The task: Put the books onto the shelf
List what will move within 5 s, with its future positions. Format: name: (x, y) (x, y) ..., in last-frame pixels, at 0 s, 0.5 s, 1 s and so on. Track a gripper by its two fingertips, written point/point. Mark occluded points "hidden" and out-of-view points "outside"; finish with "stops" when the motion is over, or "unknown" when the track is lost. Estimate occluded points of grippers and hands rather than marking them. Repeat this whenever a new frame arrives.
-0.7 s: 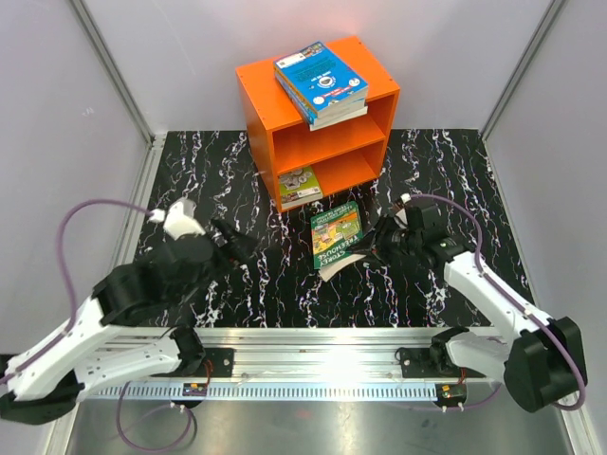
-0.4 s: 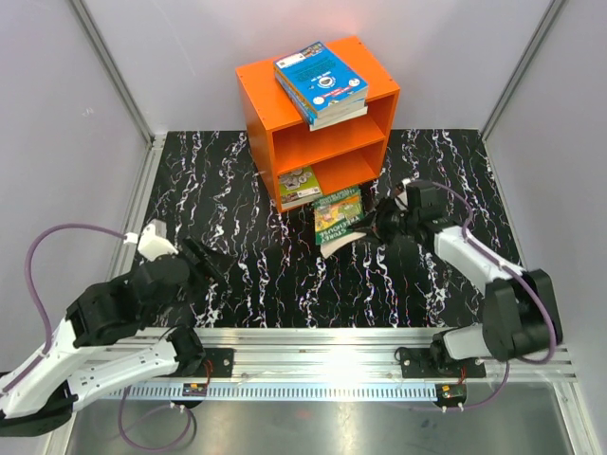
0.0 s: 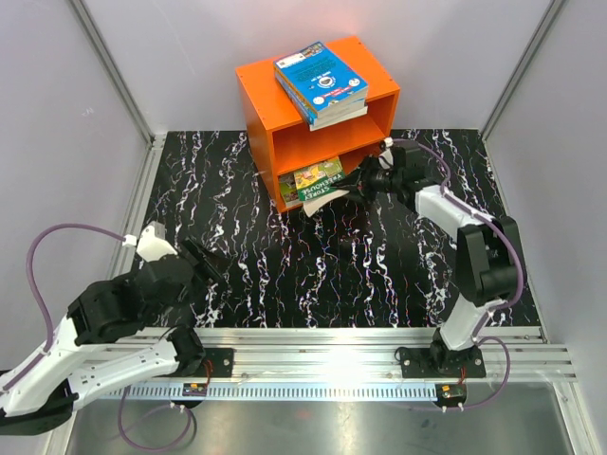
green Treehouse paperback book: (319, 183) (310, 179) (303, 177) (301, 177) stops
robot's left gripper: (207, 277)/(229, 261) (210, 277)/(232, 260) (216, 274)/(240, 256) (214, 272)/(238, 255) (209, 274)/(230, 256) (214, 274)/(236, 257) (215, 274)/(237, 257) (207, 280)/(227, 263) (203, 281)/(225, 264) (202, 278)/(229, 261) (206, 248)/(242, 239)
robot's right gripper: (332, 187)/(335, 192) (323, 198)/(325, 203) (318, 186)/(321, 190) (307, 192)/(320, 201) (312, 200)/(329, 210) (324, 211)/(332, 215) (332, 212)/(332, 212) (324, 206)/(324, 206) (320, 197)/(320, 197) (329, 213)/(337, 221) (359, 197)/(378, 204)

